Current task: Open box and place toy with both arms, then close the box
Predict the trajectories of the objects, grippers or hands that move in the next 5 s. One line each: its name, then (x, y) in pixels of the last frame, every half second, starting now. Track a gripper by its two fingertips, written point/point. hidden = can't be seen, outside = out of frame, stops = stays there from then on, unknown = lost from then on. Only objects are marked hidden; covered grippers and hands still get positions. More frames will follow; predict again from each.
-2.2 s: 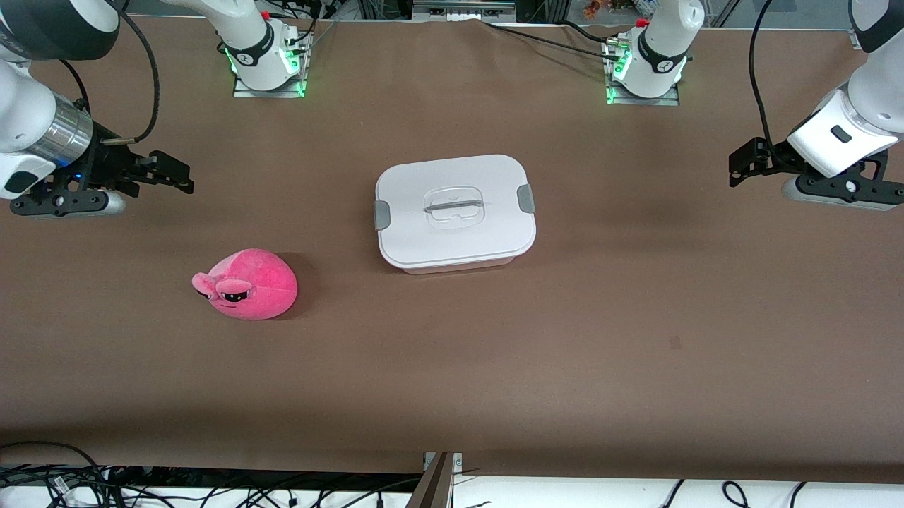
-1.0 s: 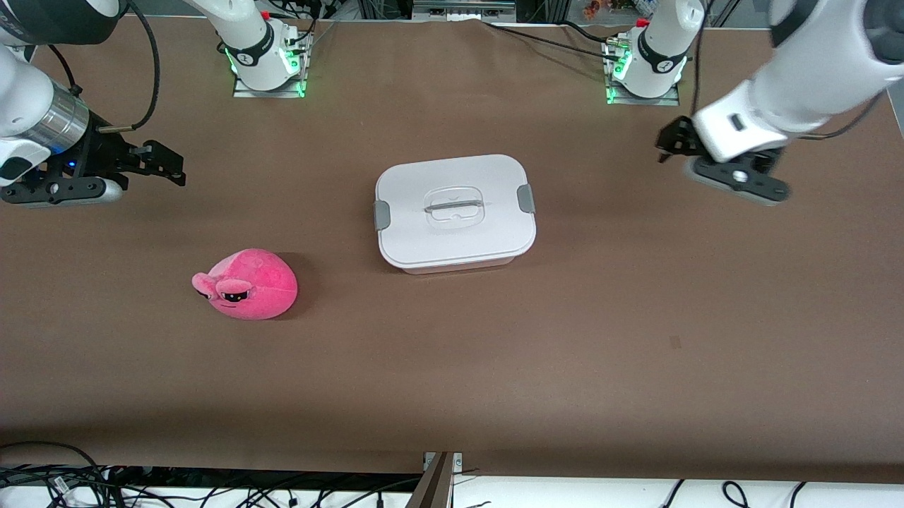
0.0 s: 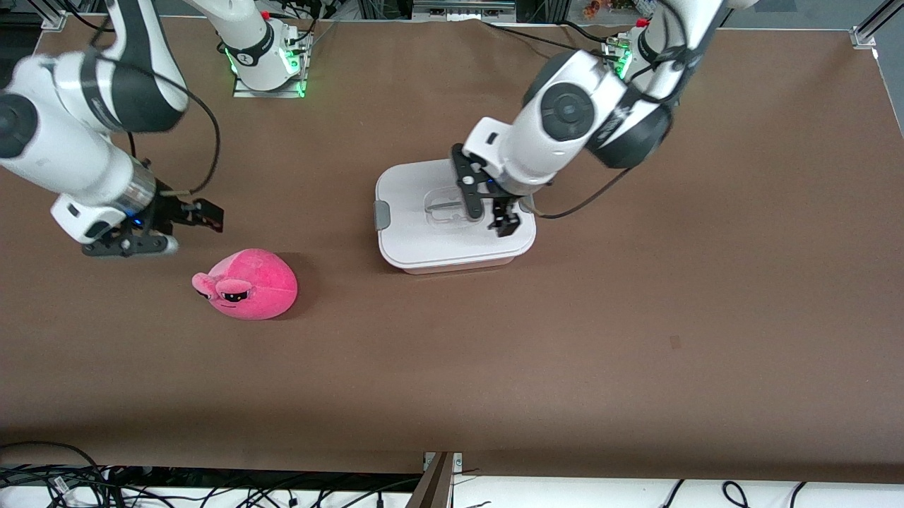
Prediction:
white box lid with handle: (455, 210) (455, 210) (455, 210) (468, 201) (502, 180) (648, 189) (734, 222) (735, 229) stops
pink plush toy: (249, 284) (250, 285) (251, 287) (249, 289) (243, 290) (294, 268) (397, 221) (433, 200) (431, 215) (439, 222) (447, 227)
robot's left gripper: (484, 183)/(496, 225) (450, 197)/(457, 232) (456, 210)/(457, 216) (456, 200)/(456, 203) (488, 162)/(488, 166) (650, 181)/(652, 185) (744, 225)/(744, 229) (740, 226)/(740, 230) stops
robot's right gripper: (170, 229)/(217, 226) (207, 263)/(248, 261) (221, 274)/(255, 274) (233, 279)/(242, 278) (222, 283)/(226, 282) (268, 264)/(270, 261) (397, 203)/(398, 198) (427, 182)/(426, 178) (427, 204)/(426, 200) (433, 236)/(430, 224) (462, 245)/(458, 211)

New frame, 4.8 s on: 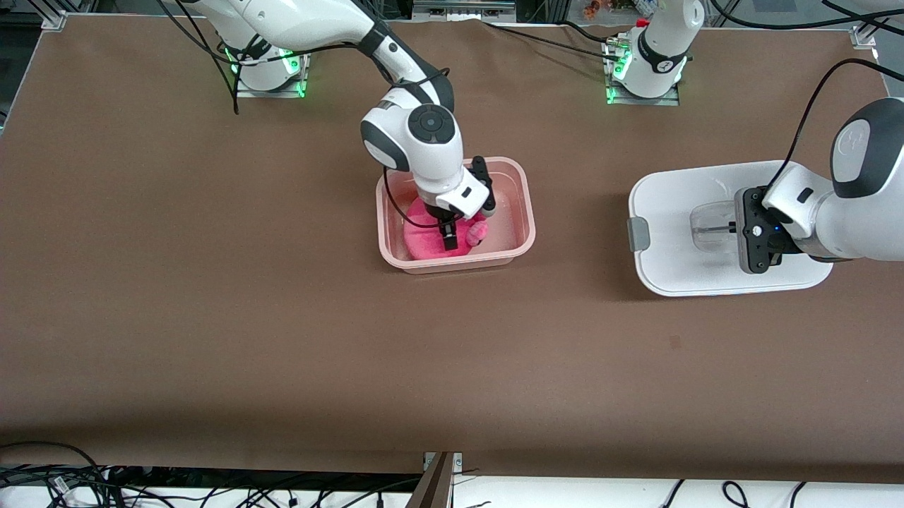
white box lid with handle: (730, 229) (727, 229) (719, 229) (617, 223) (534, 220) (463, 219) (457, 213) stops
robot's left gripper: (736, 226)/(736, 230) (734, 226)/(734, 230) (726, 226)/(726, 230) (630, 215)/(630, 219) (490, 213)/(490, 217) (464, 212)/(464, 215) (458, 204)/(458, 208) stops
robot's right gripper: (450, 247)/(444, 217) (462, 249)/(460, 214) (385, 253)/(396, 212) (209, 258)/(253, 215) (118, 173)/(174, 152) (113, 160)/(171, 155) (110, 165)/(168, 160) (109, 167)/(167, 163) stops

